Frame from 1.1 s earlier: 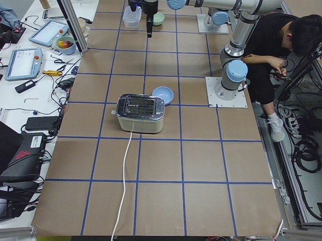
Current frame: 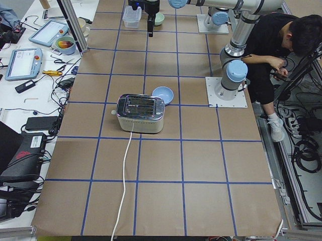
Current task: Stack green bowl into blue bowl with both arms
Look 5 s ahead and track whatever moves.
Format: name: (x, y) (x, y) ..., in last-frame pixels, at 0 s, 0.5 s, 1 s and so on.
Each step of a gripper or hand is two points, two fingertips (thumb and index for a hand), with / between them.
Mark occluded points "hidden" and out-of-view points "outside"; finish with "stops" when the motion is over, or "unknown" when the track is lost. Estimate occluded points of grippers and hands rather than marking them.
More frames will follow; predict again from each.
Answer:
blue bowl: (163, 95) (163, 95) (163, 95) (163, 95) (163, 95) (162, 94) (160, 92) (156, 73) (152, 47) (149, 47) (146, 48)
left gripper: (150, 37)/(150, 35) (152, 37)/(152, 35) (155, 43)/(155, 40) (161, 61)/(160, 57) (163, 80)/(162, 76) (163, 89)/(162, 85) (160, 85)/(160, 83) (156, 67)/(156, 65) (152, 42)/(152, 40) (147, 42)/(147, 40) (142, 43)/(143, 40)
hand on the right: (283, 71)/(286, 76) (285, 67)/(287, 72) stops

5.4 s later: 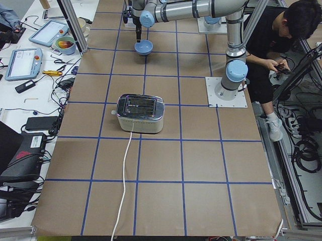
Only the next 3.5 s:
green bowl: hidden hidden (147, 29) (144, 38) (143, 44) stops
left gripper: (138, 43)/(139, 41) (141, 48)/(141, 44) (146, 45)/(147, 41) (150, 42)/(150, 39) (146, 41)/(146, 38) stops
right gripper: (153, 12)/(153, 10) (151, 15)/(151, 14) (147, 25)/(147, 23) (145, 33)/(145, 31) (143, 36)/(143, 33) (144, 35)/(144, 33) (145, 33)/(145, 30) (146, 31)/(146, 29)

